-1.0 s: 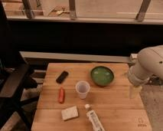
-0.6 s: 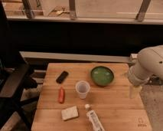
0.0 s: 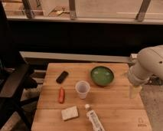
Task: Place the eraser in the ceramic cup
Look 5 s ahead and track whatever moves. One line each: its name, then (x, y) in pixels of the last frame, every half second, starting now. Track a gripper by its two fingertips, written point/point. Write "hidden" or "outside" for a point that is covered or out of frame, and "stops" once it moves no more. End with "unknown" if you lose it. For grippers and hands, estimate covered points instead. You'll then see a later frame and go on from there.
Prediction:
robot's right gripper: (131, 98)/(121, 78) (131, 98)/(121, 78) (131, 97)/(121, 77) (109, 86)/(97, 68) (92, 81)/(81, 65) (89, 81)/(76, 65) (76, 76)/(62, 65) (70, 75)/(57, 65) (71, 74)/(59, 64) (68, 77)/(56, 68) (67, 81)/(56, 72)

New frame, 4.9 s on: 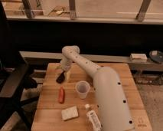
black eraser: (62, 77) (62, 77) (61, 73) (60, 66) (63, 67) (69, 73) (72, 77) (75, 81) (77, 86) (79, 86) (80, 85)
robot's right gripper: (67, 81)/(56, 71) (65, 81)/(57, 74) (63, 73)/(62, 73) (62, 65)/(62, 64) (64, 67)/(64, 66) (70, 72)/(70, 71) (70, 72)/(70, 71) (76, 79)/(75, 78) (81, 89)/(78, 84) (87, 92)/(79, 77) (87, 92)/(78, 76)

